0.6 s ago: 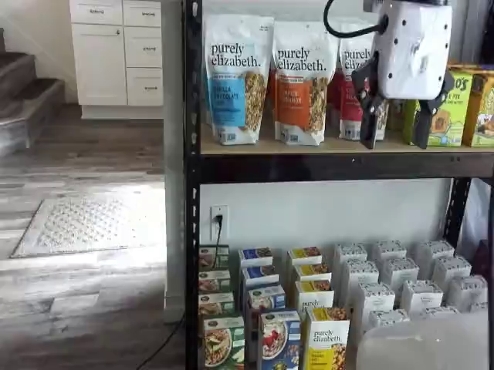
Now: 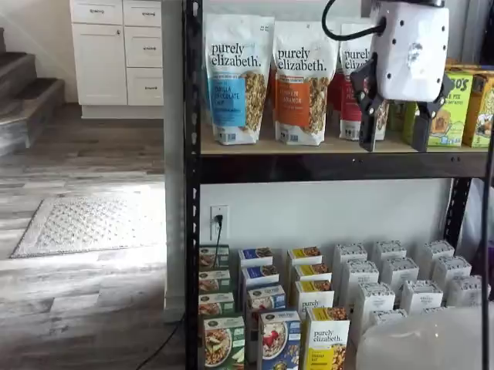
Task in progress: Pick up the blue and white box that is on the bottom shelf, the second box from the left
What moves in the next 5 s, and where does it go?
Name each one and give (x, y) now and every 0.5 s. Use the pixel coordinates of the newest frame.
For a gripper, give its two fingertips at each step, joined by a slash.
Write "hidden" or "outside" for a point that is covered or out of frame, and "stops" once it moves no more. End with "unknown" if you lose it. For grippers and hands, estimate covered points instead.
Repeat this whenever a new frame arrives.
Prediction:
white gripper with black fingers: (367, 150)/(420, 151) (356, 174)/(407, 174) (345, 197)/(394, 197) (335, 219)/(382, 217) (327, 232)/(372, 230) (317, 249)/(361, 247) (307, 269)/(350, 266) (297, 288)/(337, 285) (287, 304)/(325, 299) (283, 311)/(320, 307) (279, 319)/(315, 315)

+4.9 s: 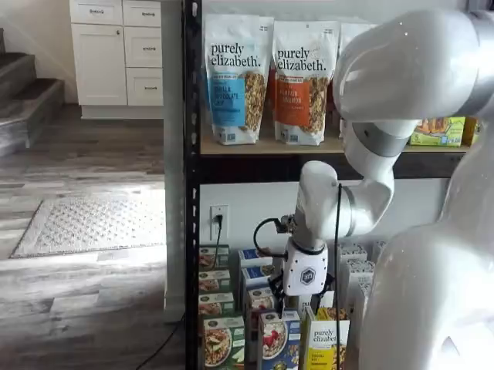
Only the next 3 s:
white gripper with black fingers: (279, 318)/(315, 314) (279, 324)/(314, 320) (278, 330)/(312, 326) (277, 335)/(311, 331) (275, 335)/(308, 331) (272, 334)/(305, 330) (271, 334)/(303, 330)

